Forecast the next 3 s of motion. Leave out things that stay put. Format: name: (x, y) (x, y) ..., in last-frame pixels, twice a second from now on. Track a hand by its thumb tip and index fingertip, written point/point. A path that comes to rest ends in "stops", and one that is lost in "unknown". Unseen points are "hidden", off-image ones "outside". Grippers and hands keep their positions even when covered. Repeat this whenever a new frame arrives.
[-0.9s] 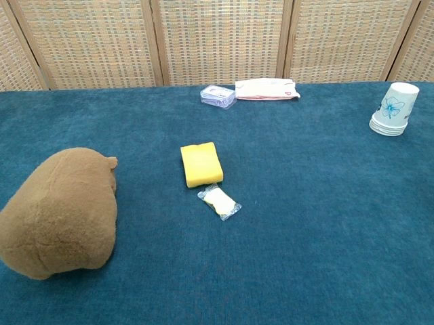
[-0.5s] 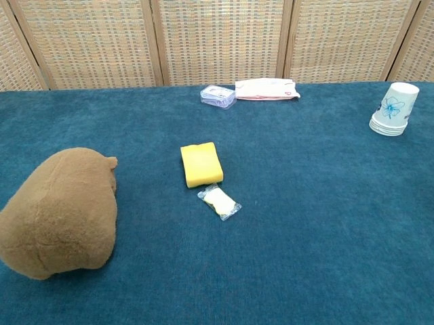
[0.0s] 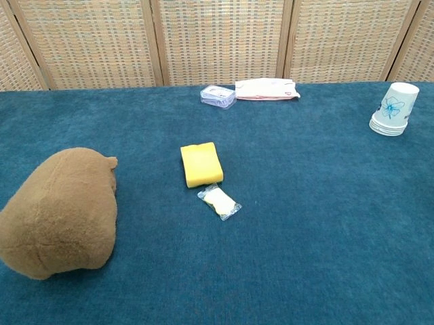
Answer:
left robot hand: outside outside outside (27, 150)/(35, 148) (32, 155)/(39, 153) (44, 161)/(50, 158) (50, 164)/(59, 158)

